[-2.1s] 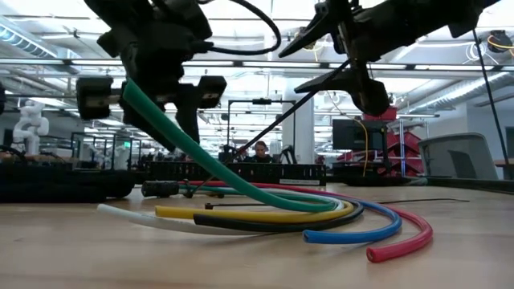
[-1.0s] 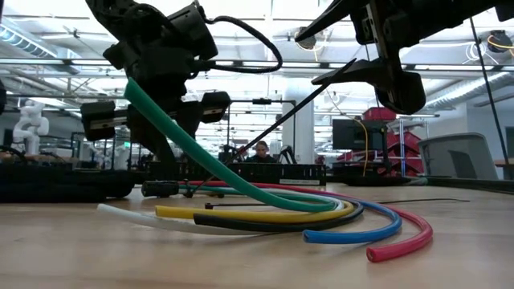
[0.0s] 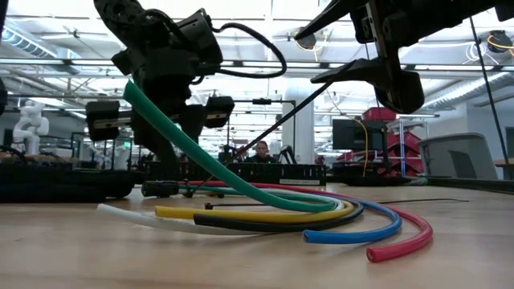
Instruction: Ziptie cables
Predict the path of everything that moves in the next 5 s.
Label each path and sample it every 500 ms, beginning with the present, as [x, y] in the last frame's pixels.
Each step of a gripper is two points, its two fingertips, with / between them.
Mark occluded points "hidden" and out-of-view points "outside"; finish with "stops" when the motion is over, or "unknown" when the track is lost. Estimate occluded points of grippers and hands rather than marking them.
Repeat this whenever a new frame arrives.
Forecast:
black zip tie with looped end: [266, 132] [260, 129] [253, 127] [253, 127] [253, 128] [253, 128] [253, 128] [253, 129] [253, 129] [253, 129] [247, 129]
robot's left gripper: [193, 169]/[176, 172] [187, 171]/[170, 174] [189, 182]/[173, 185] [190, 183]/[175, 185] [194, 172]/[193, 172] [198, 170]/[185, 171] [194, 172]/[177, 173] [191, 182]/[179, 182] [191, 182]/[180, 183] [191, 181]/[179, 182] [189, 180]/[188, 180]

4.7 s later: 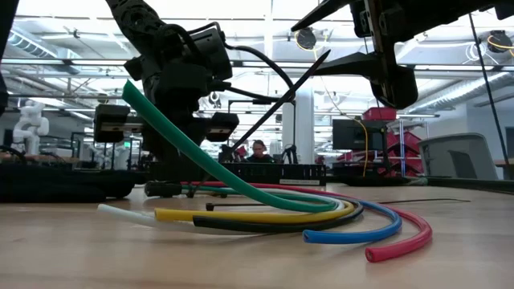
black zip tie with looped end: [253, 129] [243, 128] [233, 133] [242, 134] [248, 137] [253, 142] [259, 146] [263, 149] stops
robot's left gripper: [189, 181]/[181, 182] [189, 180]/[188, 180] [192, 183]/[190, 183] [185, 185]/[183, 185] [193, 177]/[191, 177] [186, 161]/[166, 162] [193, 177]/[172, 180] [191, 178]/[170, 179] [184, 186]/[169, 187] [189, 183]/[182, 184] [187, 194]/[179, 194]

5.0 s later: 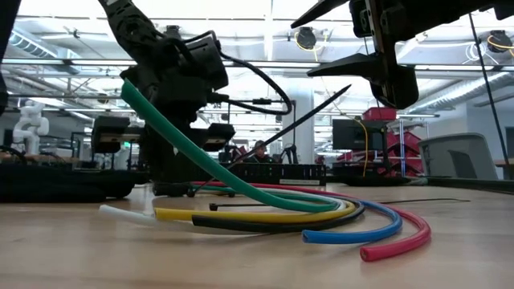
multicolored cable bundle: [275, 205] [275, 205] [275, 205] [275, 205] [275, 205] [275, 205] [275, 205] [255, 210] [213, 220] [185, 225] [173, 229]
black zip tie with looped end: [263, 144] [258, 143] [255, 143] [252, 142] [259, 147] [252, 142] [248, 138] [244, 136] [236, 135] [222, 134] [214, 133]
straight black zip tie: [340, 203] [340, 203] [340, 203] [340, 203] [340, 203] [340, 203] [340, 203] [331, 204] [316, 206] stops
straight black zip tie: [199, 190] [199, 190] [199, 190] [199, 190] [198, 190] [198, 190] [199, 190] [195, 190] [184, 188] stops
robot's left gripper: [187, 194]/[179, 194] [187, 193]/[180, 194] [188, 190]/[181, 190] [185, 189]/[184, 190] [185, 189]/[184, 189] [185, 189]/[185, 189] [187, 190]/[187, 190] stops
robot's right gripper: [291, 34]/[306, 77] [291, 34]/[306, 77] [291, 34]/[306, 77] [291, 34]/[306, 78] [288, 44]/[304, 89] [230, 122]/[248, 152] [222, 160]/[241, 182] [219, 172]/[238, 194] [205, 182]/[226, 203] [171, 194]/[195, 218] [180, 197]/[196, 211]

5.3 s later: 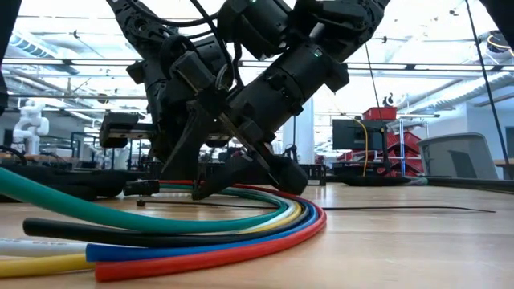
black zip tie with looped end: [215, 133] [219, 140] [226, 166] [232, 197] [244, 207] [261, 207] [267, 206] [251, 206] [242, 208] stops
robot's left gripper: [188, 190]/[188, 190] [188, 190]/[188, 190] [192, 189]/[192, 189] [195, 189]/[195, 189] [195, 191]/[195, 191] [168, 160]/[167, 160] [194, 169]/[175, 171] [205, 176]/[179, 183] [207, 186]/[182, 195] [193, 180]/[182, 183] [192, 181]/[181, 184]
robot's right gripper: [179, 192]/[205, 212] [199, 204]/[220, 216] [201, 204]/[210, 210] [202, 206]/[202, 206] [197, 202]/[197, 203] [202, 203]/[202, 203] [200, 202]/[200, 202] [195, 195]/[195, 195] [186, 187]/[186, 187] stops

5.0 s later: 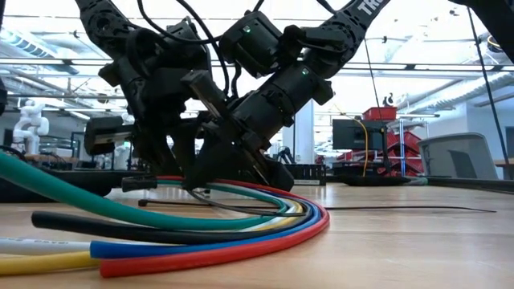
multicolored cable bundle: [174, 226] [174, 226] [176, 226] [175, 227] [174, 228] [171, 229] stops
black zip tie with looped end: [238, 209] [193, 191] [161, 171] [147, 166] [145, 166] [136, 158] [126, 149] [140, 151] [149, 149] [152, 149] [160, 150]
straight black zip tie: [317, 209] [317, 209] [330, 209] [330, 209] [328, 209] [328, 209] [328, 209] [331, 210] stops
robot's left gripper: [192, 181]/[181, 184] [187, 184]/[186, 184] [190, 182]/[190, 182] [192, 181]/[192, 181] [186, 185]/[186, 185] [196, 181]/[196, 181] stops
robot's right gripper: [187, 187]/[187, 187] [184, 184]/[184, 184] [166, 170]/[166, 170] [221, 141]/[234, 153] [242, 128]/[265, 147] [192, 134]/[206, 165] [180, 153]/[199, 183] [176, 182]/[192, 204] [184, 181]/[193, 193] [192, 186]/[200, 195] [198, 191]/[205, 201]

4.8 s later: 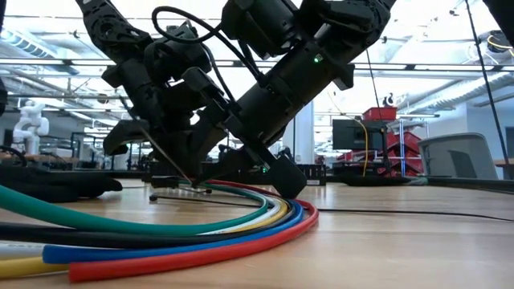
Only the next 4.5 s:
multicolored cable bundle: [169, 232] [168, 232] [168, 233] [167, 233] [158, 231] [149, 230] [147, 227] [149, 223] [150, 222] [155, 222]
black zip tie with looped end: [160, 150] [161, 150] [161, 151] [162, 151] [172, 152] [181, 153] [175, 150] [180, 149] [178, 150] [176, 159]
straight black zip tie: [334, 210] [334, 210] [335, 210] [335, 210] [325, 211] [315, 212] [317, 211] [326, 210] stops
robot's left gripper: [200, 181]/[200, 181] [199, 181]/[199, 181] [202, 180]/[202, 180] [204, 179]/[204, 179] [202, 179]/[202, 179] [214, 171]/[214, 171] [210, 176]/[210, 176] [216, 172]/[216, 172] [211, 176]/[211, 176] [195, 193]/[195, 193]
robot's right gripper: [195, 191]/[203, 201] [200, 193]/[204, 198] [203, 193]/[205, 195] [193, 183]/[211, 206] [185, 182]/[197, 200] [170, 172]/[187, 192] [181, 159]/[198, 176] [185, 162]/[195, 173] [189, 170]/[189, 170] [170, 156]/[170, 156]

